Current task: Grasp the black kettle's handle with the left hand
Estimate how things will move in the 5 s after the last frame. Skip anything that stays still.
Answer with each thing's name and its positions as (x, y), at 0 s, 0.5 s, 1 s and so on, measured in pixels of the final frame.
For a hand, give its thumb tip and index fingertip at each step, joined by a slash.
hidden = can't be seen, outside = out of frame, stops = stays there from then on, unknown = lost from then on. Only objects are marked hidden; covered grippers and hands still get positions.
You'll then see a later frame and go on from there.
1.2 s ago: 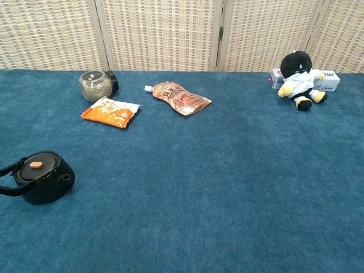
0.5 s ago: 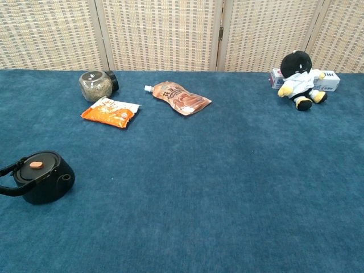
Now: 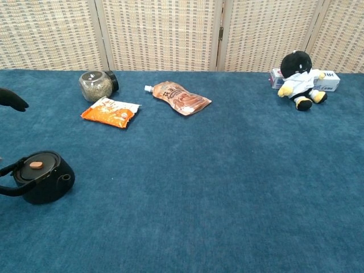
black kettle: (42, 177) (42, 177) (41, 176) (41, 173) (40, 170) (40, 170) (40, 170) (40, 170) (40, 170) (39, 171) (38, 173)
left robot hand: (1, 159)/(24, 110) (36, 176)/(60, 126) (37, 185)/(63, 137) (27, 186)/(50, 143) (13, 181)/(29, 150) (8, 192)/(20, 167) (5, 195)/(11, 173) (4, 198)/(5, 177) (4, 203)/(4, 184) (6, 212)/(2, 193) (11, 216)/(0, 195)

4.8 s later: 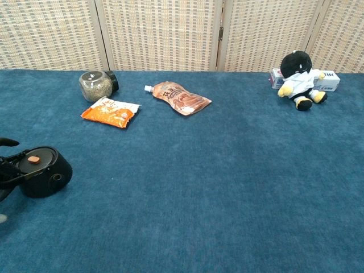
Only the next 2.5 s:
black kettle: (39, 172) (37, 176) (28, 184) (21, 177) (16, 169) (14, 165)
left robot hand: (7, 218)/(0, 200) (17, 213)/(0, 189) (37, 177)/(3, 169) (33, 154)/(0, 152) (27, 134)/(0, 136) (20, 135)/(0, 134)

